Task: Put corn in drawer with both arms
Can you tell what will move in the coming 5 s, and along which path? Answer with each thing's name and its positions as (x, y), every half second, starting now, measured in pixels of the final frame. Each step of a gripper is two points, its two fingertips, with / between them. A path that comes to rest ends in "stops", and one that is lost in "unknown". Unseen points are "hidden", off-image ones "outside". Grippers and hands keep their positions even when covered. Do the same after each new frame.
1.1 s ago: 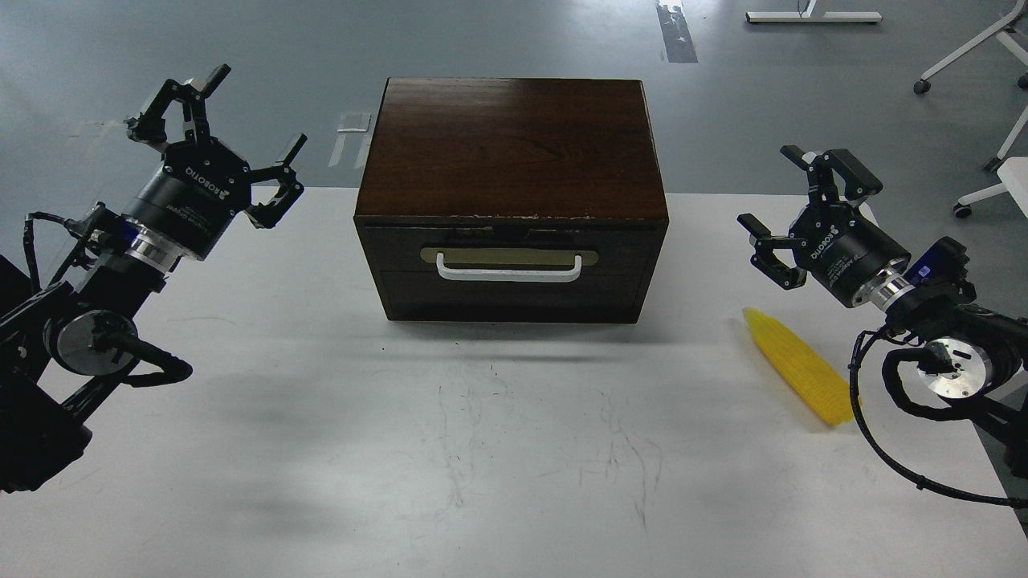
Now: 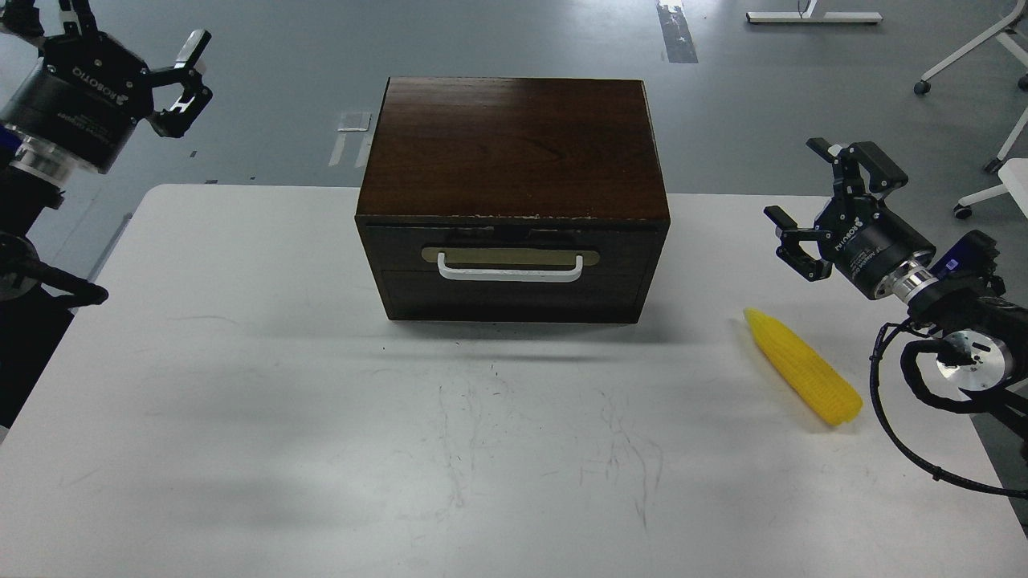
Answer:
wooden drawer with white handle: (509, 252) (509, 252) (509, 252) (509, 252) (509, 252) (509, 252) (509, 261) (508, 273) (506, 294) stops
robot's left gripper: outside (501, 6)/(469, 9) (551, 291)/(531, 218) (529, 318)/(519, 245) (526, 325)/(516, 255) (505, 332)/(495, 264) (507, 348)/(498, 280) (516, 396)/(517, 320) (501, 442)/(508, 361) (533, 409)/(536, 323) (558, 108)/(533, 137)
robot's right gripper: (813, 143)/(771, 205) (813, 143)/(771, 205) (821, 143)/(779, 205) (820, 147)/(778, 208) (819, 147)/(777, 208) (819, 152)/(778, 213) (820, 152)/(778, 213) (820, 152)/(778, 213) (819, 153)/(778, 214) (818, 155)/(777, 216) (822, 166)/(782, 226)

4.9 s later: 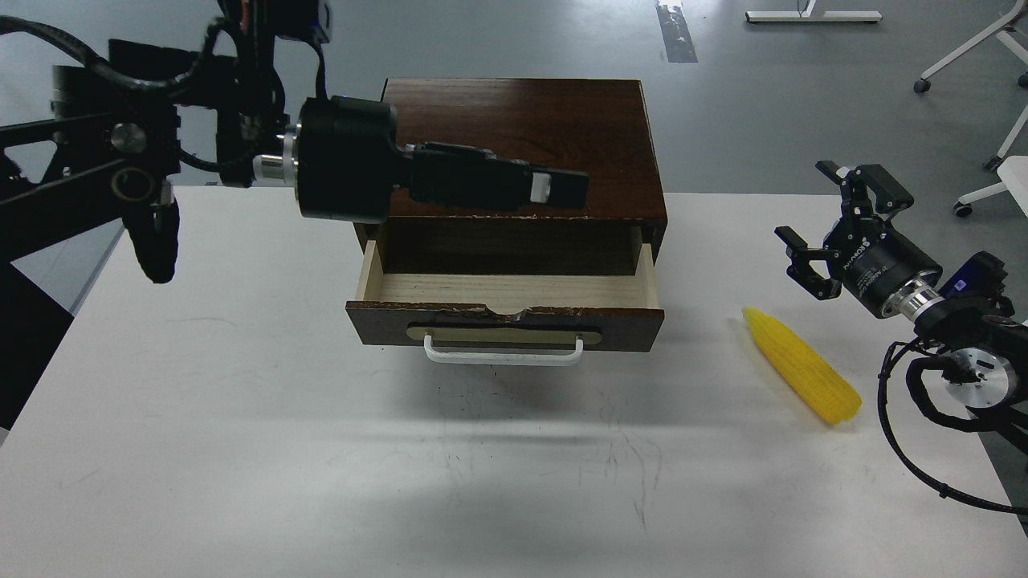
yellow corn cob: (803, 368) (803, 368) (803, 368) (803, 368) (803, 368) (695, 316) (585, 264) (500, 245) (509, 267) (502, 278) (509, 271)
robot's left gripper: (582, 166)/(549, 166) outside/(300, 62) (218, 48)/(277, 123) (224, 46)/(283, 122) (226, 50)/(284, 125) (223, 50)/(282, 125) (225, 44)/(286, 120) stops
robot's right gripper: (822, 165)/(782, 225) (816, 181)/(782, 241) (833, 272)/(865, 304) (807, 347)/(855, 345) (793, 367)/(794, 367) (796, 267)/(796, 267) (604, 163)/(604, 163) (510, 247)/(510, 247) (517, 283)/(528, 250) (513, 287)/(529, 240) (478, 79)/(531, 59)

